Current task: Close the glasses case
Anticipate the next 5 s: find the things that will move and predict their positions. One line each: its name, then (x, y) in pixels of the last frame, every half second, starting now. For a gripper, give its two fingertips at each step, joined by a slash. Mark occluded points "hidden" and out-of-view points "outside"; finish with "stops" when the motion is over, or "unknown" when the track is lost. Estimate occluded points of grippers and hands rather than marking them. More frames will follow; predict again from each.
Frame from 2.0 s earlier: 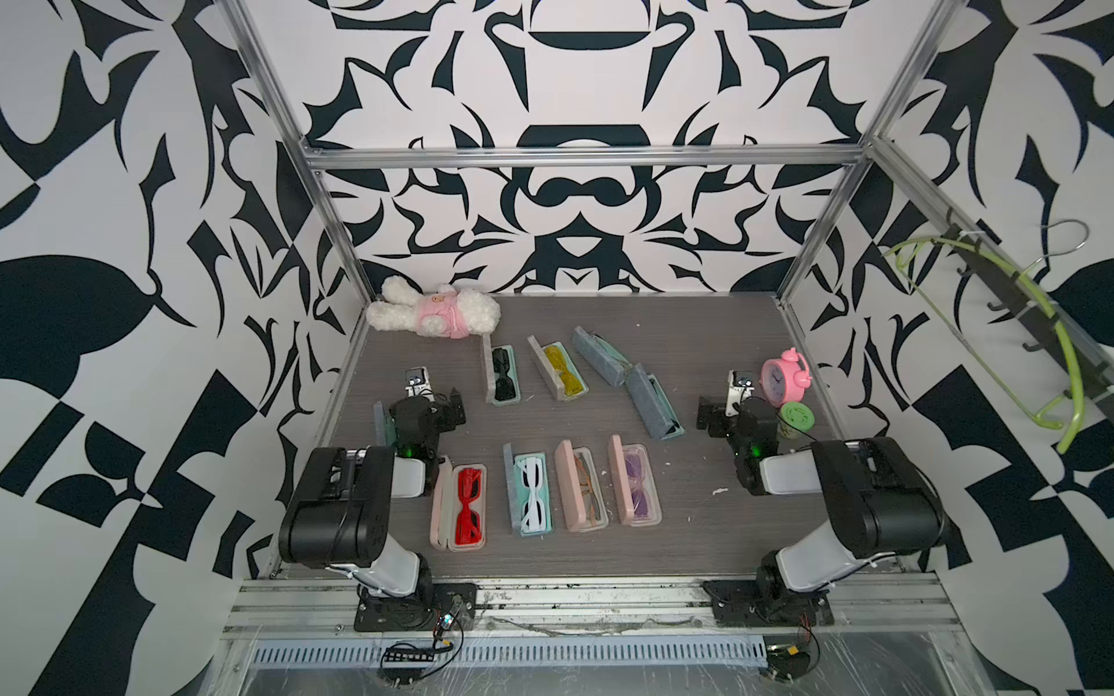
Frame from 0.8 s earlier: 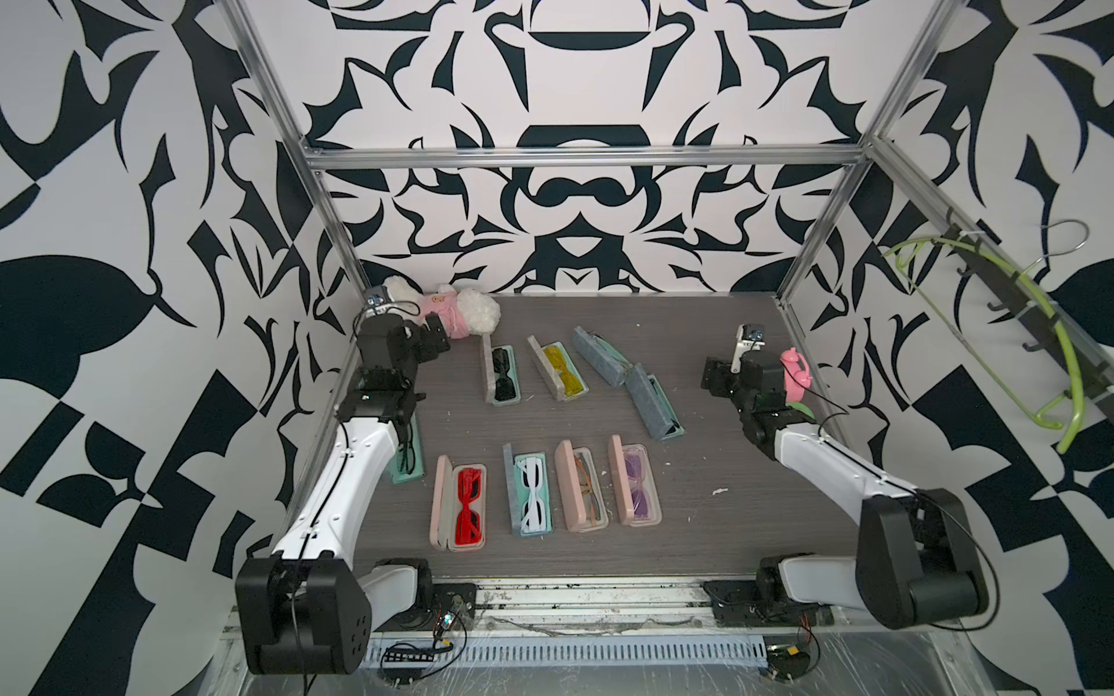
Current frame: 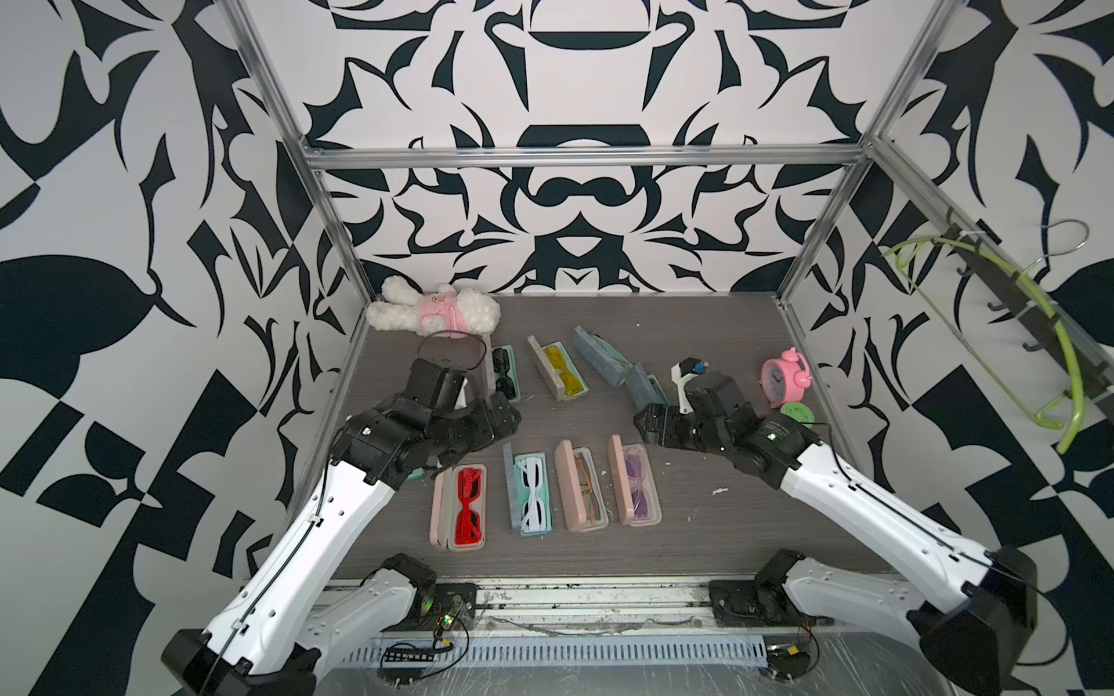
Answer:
left gripper: (503, 397)/(517, 423) (583, 421)/(595, 452) (608, 430)/(617, 459) (619, 441)/(625, 465) (621, 449)/(626, 471) (621, 456)/(625, 476) (621, 460)/(625, 477) stops
right gripper: (637, 414)/(644, 438) (654, 454)/(663, 477) (658, 463)/(666, 484) (658, 471)/(665, 489) (659, 476)/(665, 493) (659, 480)/(664, 495) (657, 483)/(661, 498) stops

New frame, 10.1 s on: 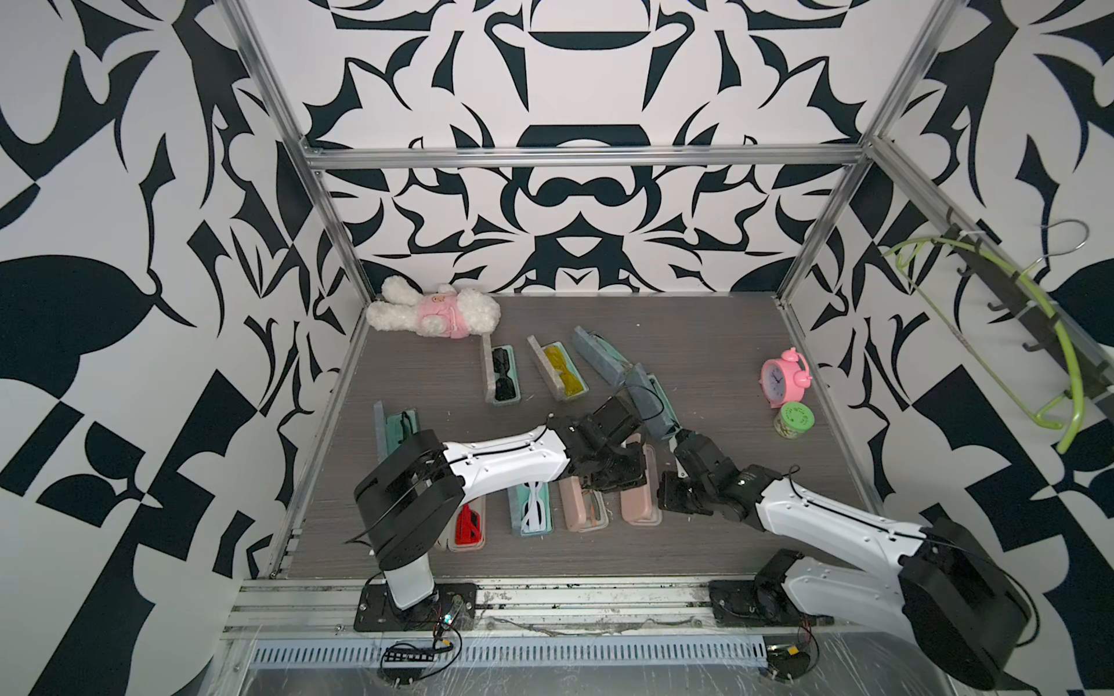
pink case with purple glasses: (639, 482) (641, 482) (644, 485) (646, 485) (646, 487) (647, 487) (649, 489) (656, 490) stops
left gripper: (641, 470)/(642, 484) (646, 473)/(648, 487) (642, 482)/(642, 498) (656, 487)/(630, 499) (656, 471)/(614, 486) (659, 471)/(615, 485) (664, 474)/(623, 487) (666, 477)/(629, 488) (668, 474)/(634, 484) (659, 444)/(627, 460) (596, 422)/(584, 443)
right gripper: (661, 489)/(661, 506) (661, 491)/(661, 508) (665, 492)/(663, 510) (667, 494)/(665, 512) (668, 494)/(666, 513) (668, 496)/(668, 515) (670, 496)/(670, 515) (678, 491)/(680, 509) (683, 483)/(689, 501) (665, 482)/(676, 501) (623, 482)/(637, 500)

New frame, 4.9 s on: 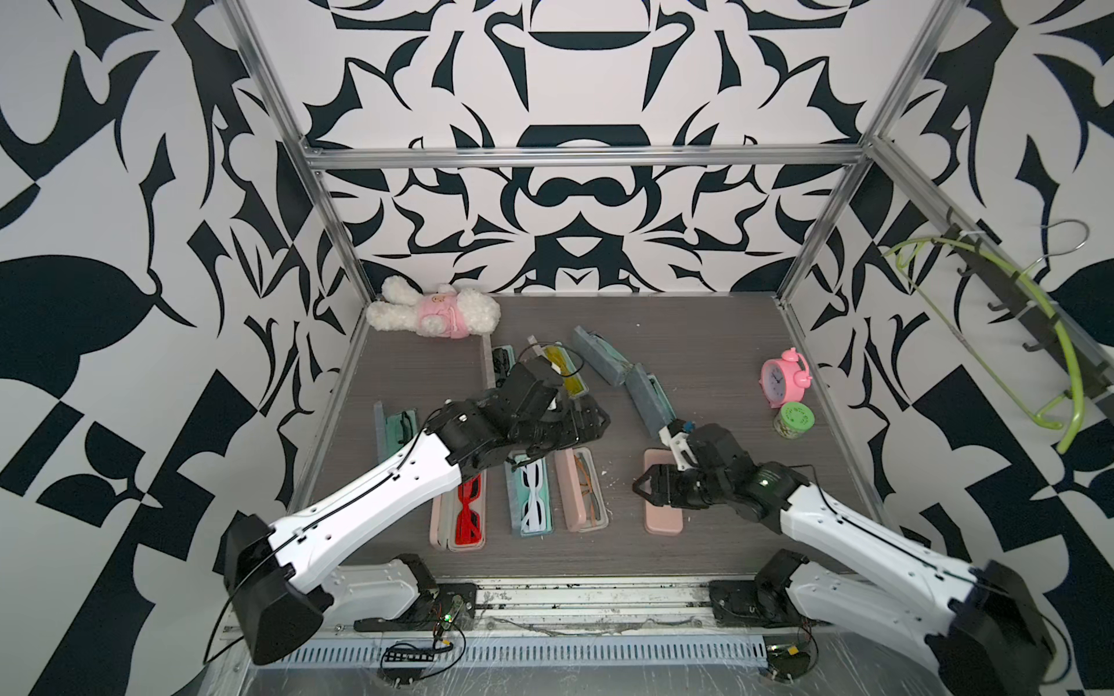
left gripper: (606, 416)/(592, 437) (568, 443)/(561, 465) (572, 457)/(558, 476) (575, 465)/(557, 484) (577, 472)/(557, 490) (578, 476)/(557, 493) (578, 478)/(557, 494) (578, 478)/(557, 494) (581, 478)/(560, 494) (589, 480)/(569, 494) (592, 482)/(572, 496)
right gripper: (635, 484)/(651, 503) (587, 475)/(595, 492) (587, 477)/(594, 492) (590, 479)/(596, 494) (594, 481)/(599, 497) (597, 483)/(602, 500) stops

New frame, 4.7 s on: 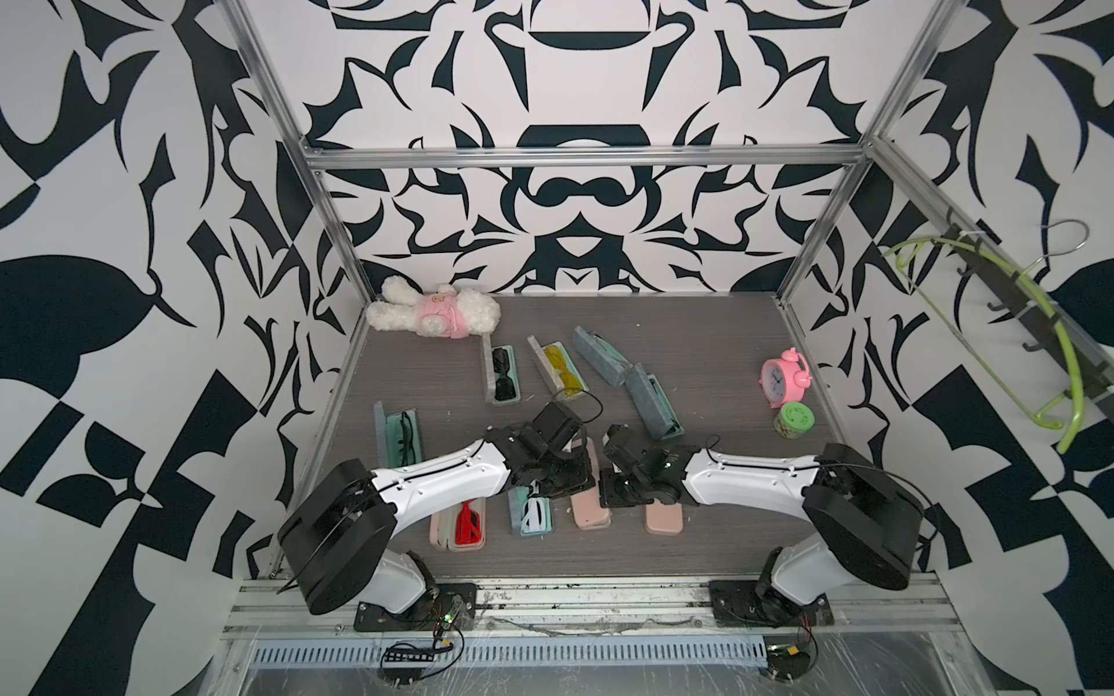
left gripper: (592, 480)/(573, 494) (592, 484)/(571, 497) (592, 487)/(570, 500) (593, 485)/(565, 500) (595, 477)/(556, 498) (596, 473)/(554, 494) (601, 470)/(557, 487) (602, 470)/(559, 487) (604, 471)/(561, 488) (610, 473)/(567, 489) (617, 473)/(573, 488)
right gripper: (602, 487)/(606, 505) (602, 488)/(606, 505) (602, 489)/(606, 506) (602, 489)/(606, 506) (602, 489)/(606, 506) (603, 490)/(606, 507) (604, 491)/(607, 508) (605, 491)/(608, 509) (608, 493)/(611, 511) (614, 492)/(619, 511) (624, 488)/(632, 508)

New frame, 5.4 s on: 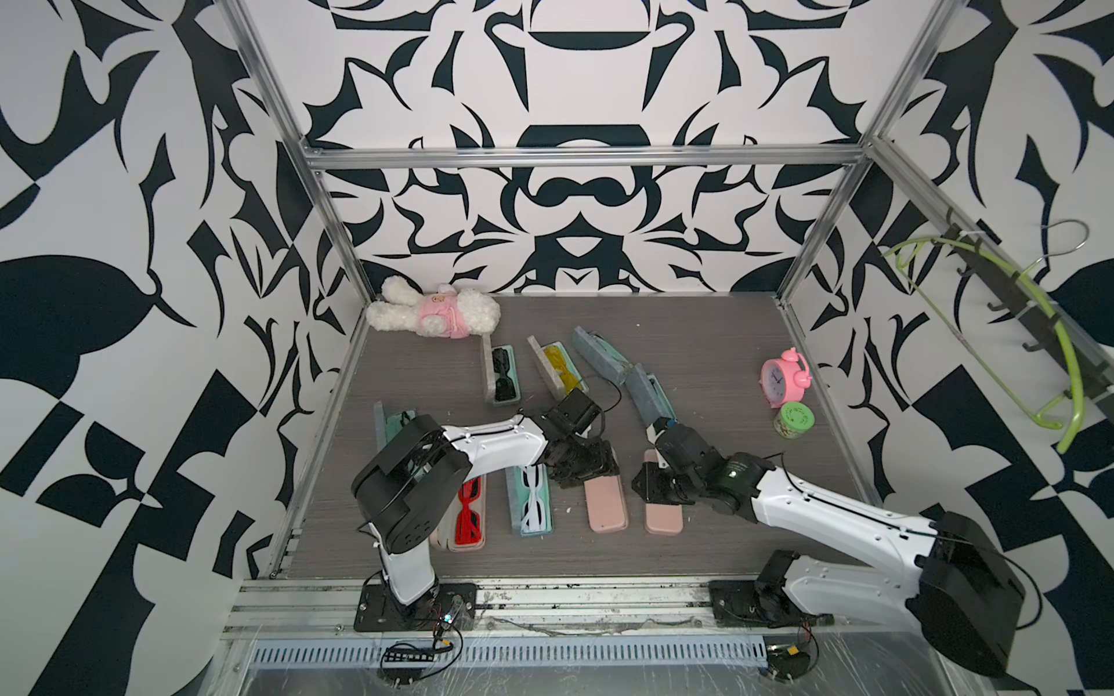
pink case with brown glasses: (604, 489) (604, 489) (606, 489) (623, 489) stops
left gripper: (618, 472)/(576, 485) (620, 472)/(578, 484) (621, 472)/(580, 482) (639, 470)/(599, 480) (651, 470)/(601, 482) (611, 429)/(589, 448) (570, 425)/(559, 446) (527, 446)/(515, 466) (510, 463)/(496, 481) (511, 476)/(495, 493) (513, 480)/(498, 496)
right gripper: (634, 482)/(646, 501) (646, 477)/(661, 496) (651, 478)/(668, 499) (654, 480)/(672, 501) (654, 482)/(672, 503) (654, 482)/(672, 503) (624, 481)/(639, 502) (574, 481)/(584, 501) (551, 483)/(559, 503) stops

